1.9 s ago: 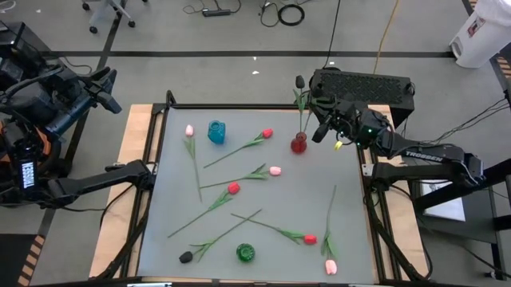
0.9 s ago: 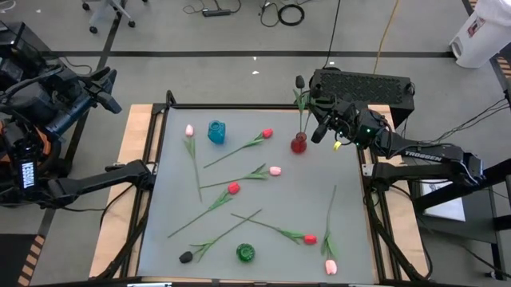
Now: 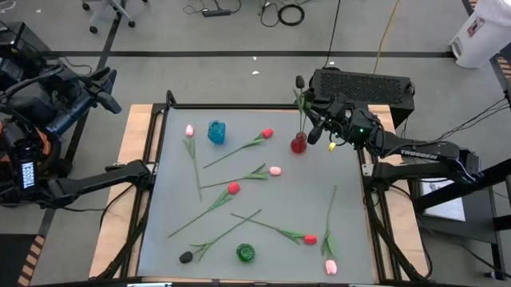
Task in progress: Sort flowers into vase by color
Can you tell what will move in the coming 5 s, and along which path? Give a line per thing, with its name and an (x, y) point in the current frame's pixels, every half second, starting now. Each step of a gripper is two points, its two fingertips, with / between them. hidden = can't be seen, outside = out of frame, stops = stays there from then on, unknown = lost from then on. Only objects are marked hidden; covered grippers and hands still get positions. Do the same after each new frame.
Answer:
robot's left gripper: (112, 68)/(118, 71) (111, 68)/(118, 71) (111, 68)/(118, 71) (112, 68)/(118, 71) (112, 68)/(118, 71) (111, 68)/(118, 71) (112, 68)/(118, 71) (122, 71)/(127, 74) (152, 108)/(153, 111) (188, 110)/(189, 113) (213, 151)/(215, 155)
robot's right gripper: (302, 108)/(305, 104) (304, 112)/(312, 102) (317, 121)/(325, 107) (314, 139)/(316, 125) (309, 162)/(308, 147) (309, 168)/(307, 153) (304, 159)/(305, 146) (304, 159)/(305, 148) (304, 157)/(305, 144) stops

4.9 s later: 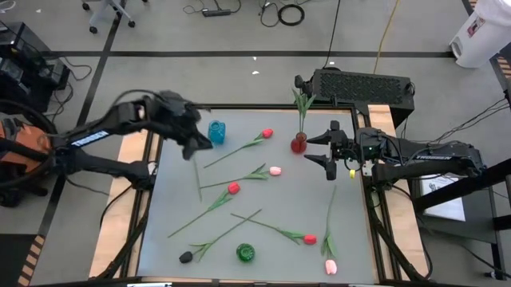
robot's left gripper: (211, 145)/(212, 149) (217, 171)/(220, 175) (211, 199)/(214, 204) (214, 233)/(218, 237) (216, 243)/(220, 246) (209, 239)/(213, 243) (208, 239)/(212, 243) (210, 243)/(214, 247) (211, 243)/(213, 245) (212, 244)/(212, 244) (215, 246)/(215, 246)
robot's right gripper: (304, 156)/(306, 142) (304, 156)/(306, 142) (304, 156)/(306, 143) (298, 159)/(300, 146) (294, 163)/(297, 150) stops

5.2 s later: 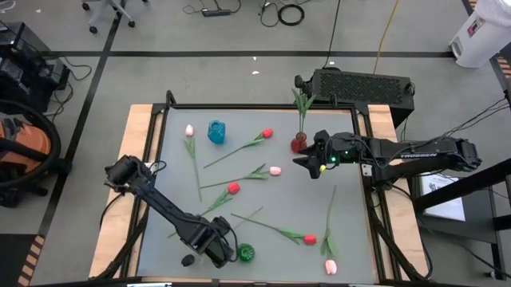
black tulip: (216, 241) (226, 218) (235, 196) (259, 167) (267, 166) (267, 175) (264, 178) (264, 171) (271, 181) (272, 184) (272, 188)
robot's left gripper: (213, 243)/(213, 243) (220, 227)/(220, 227) (229, 202)/(229, 202) (255, 176)/(255, 176) (267, 170)/(267, 170) (265, 183)/(265, 183) (261, 183)/(261, 183) (262, 174)/(262, 174) (269, 184)/(269, 184) (272, 185)/(272, 185) (270, 189)/(270, 189)
robot's right gripper: (293, 160)/(297, 153) (292, 167)/(295, 160) (292, 167)/(290, 158) (305, 156)/(304, 141) (316, 152)/(317, 135) (301, 166)/(299, 148) (299, 166)/(300, 148) (290, 171)/(292, 155) (279, 170)/(283, 157) (279, 175)/(283, 163) (280, 171)/(282, 167)

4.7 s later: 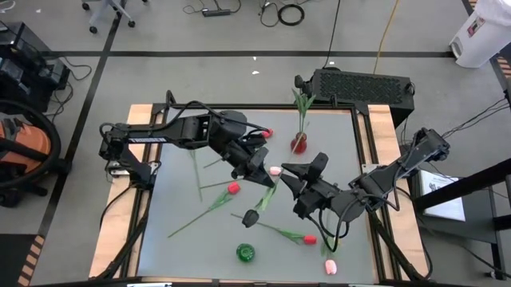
black tulip: (273, 185) (271, 190) (271, 193) (278, 192) (322, 153) (359, 111) (362, 114) (345, 117) (324, 118) (317, 103) (306, 99)
robot's left gripper: (271, 186)/(271, 186) (268, 192)/(268, 192) (269, 191)/(271, 190) (280, 155)/(280, 153) (255, 97)/(254, 98) (192, 80)/(195, 83) (157, 77)/(161, 79) (152, 75)/(157, 78) (154, 75)/(159, 78) stops
robot's right gripper: (280, 173)/(282, 165) (281, 170)/(281, 168) (279, 172)/(280, 172) (290, 173)/(290, 173) (321, 151)/(321, 151) (355, 120)/(355, 120) (352, 126)/(352, 126) (333, 138)/(333, 138) (318, 131)/(318, 131) (312, 116)/(312, 116) (299, 110)/(299, 110)

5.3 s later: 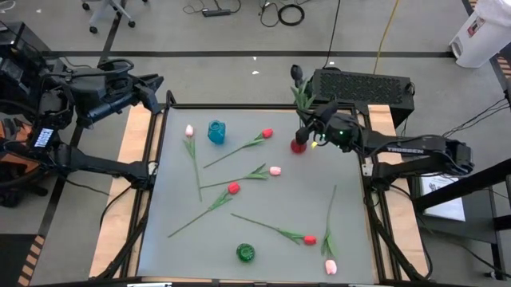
black tulip: (300, 99) (298, 103) (288, 108) stops
robot's left gripper: (158, 76)/(162, 78) (158, 76)/(162, 78) (158, 76)/(162, 78) (158, 76)/(163, 79) (158, 76)/(163, 79) (162, 79)/(167, 82) (197, 113)/(199, 117) (234, 155)/(235, 160) (259, 189)/(259, 195) (277, 220)/(275, 227) (281, 225)/(279, 232)
robot's right gripper: (297, 111)/(297, 111) (295, 114)/(295, 114) (293, 117)/(295, 114) (295, 124)/(302, 116) (301, 131)/(307, 123) (298, 156)/(301, 147) (302, 180)/(303, 171) (306, 186)/(307, 177) (310, 191)/(312, 182) stops

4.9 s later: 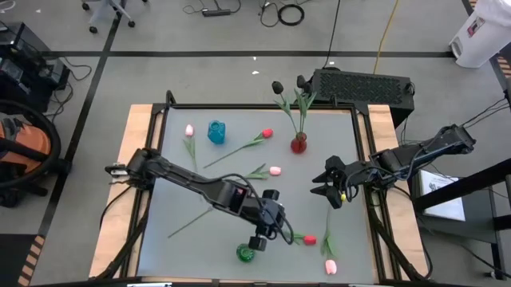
red tulip: (280, 230) (280, 230) (280, 230) (280, 230) (280, 230) (280, 230) (279, 230) (279, 229) (282, 216) (278, 184) (255, 146)
robot's left gripper: (281, 225)/(279, 231) (280, 227)/(278, 233) (279, 227)/(277, 233) (281, 226)/(280, 232) (280, 226)/(279, 232) (279, 227)/(278, 232) (278, 228)/(278, 230) (279, 228)/(278, 228) (280, 217)/(280, 217) (277, 184)/(277, 184) (249, 146)/(249, 146)

